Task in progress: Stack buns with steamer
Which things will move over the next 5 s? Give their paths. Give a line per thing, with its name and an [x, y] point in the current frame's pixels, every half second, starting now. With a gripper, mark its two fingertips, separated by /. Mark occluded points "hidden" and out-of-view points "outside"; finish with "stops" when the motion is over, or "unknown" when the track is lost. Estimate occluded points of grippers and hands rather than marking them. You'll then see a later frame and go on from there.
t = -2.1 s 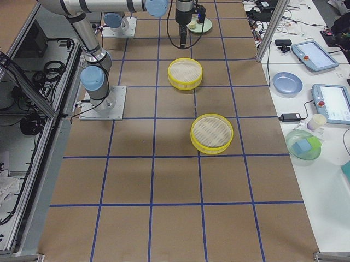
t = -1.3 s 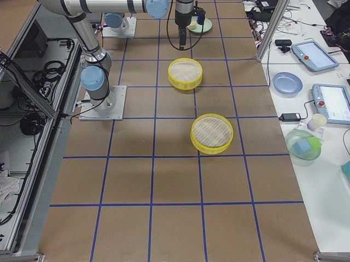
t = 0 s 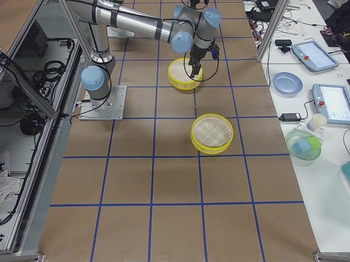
yellow steamer tray: [212, 134] [212, 134] [212, 134] [212, 134] [210, 132] [205, 129] [201, 125] [198, 121] [195, 117] [192, 105] [187, 89]
white bun: hidden hidden hidden [192, 25] [193, 24] [196, 21] [197, 25] [193, 38] [187, 52] hidden hidden
right gripper: [192, 77]/[195, 74] [207, 107]/[207, 102] [222, 136]/[218, 131] [228, 152]/[224, 147] [225, 152]/[222, 148] [222, 146]/[219, 143] [219, 141]/[217, 138] [216, 138]/[214, 135] [212, 134]/[210, 132] [205, 122]/[204, 119] [196, 104]/[196, 100]
left gripper: [193, 12]/[195, 9] [193, 18]/[195, 14] [193, 24]/[195, 20] [193, 27]/[195, 23] [194, 25]/[195, 22] [197, 22]/[198, 18] [197, 25]/[198, 22] [193, 39]/[194, 35] [187, 52]/[188, 49] [186, 52]/[187, 48] [190, 41]/[191, 38]

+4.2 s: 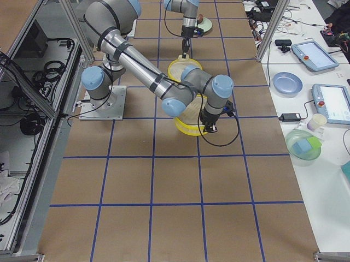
yellow steamer tray: [194, 115] [190, 98] [186, 82] [182, 68] [184, 68] stops
right gripper: [211, 133]/[208, 130] [202, 114]/[200, 111] [193, 96]/[192, 93] [186, 81]/[186, 78] [187, 80]/[188, 77] [189, 80]/[189, 76] [188, 80]/[189, 77] [189, 80]/[189, 77] [190, 81]/[190, 76] [192, 79]/[193, 74] [198, 72]/[198, 67]
left gripper: [184, 58]/[185, 55] [188, 48]/[189, 44] [192, 37]/[193, 34] [195, 28]/[197, 24] [196, 21]/[198, 18] [197, 15]/[199, 12] [198, 19]/[200, 15] [198, 21]/[200, 17] [198, 21]/[201, 18] [198, 20]/[201, 17] [198, 18]/[201, 15]

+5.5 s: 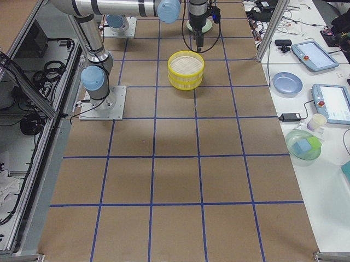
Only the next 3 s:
right gripper: [199, 52]/[199, 49] [197, 50]/[197, 46] [195, 48]/[195, 44] stops
left gripper: [196, 26]/[199, 23] [191, 36]/[194, 33] [186, 47]/[189, 43] [183, 52]/[186, 48] [184, 51]/[185, 47] outside outside

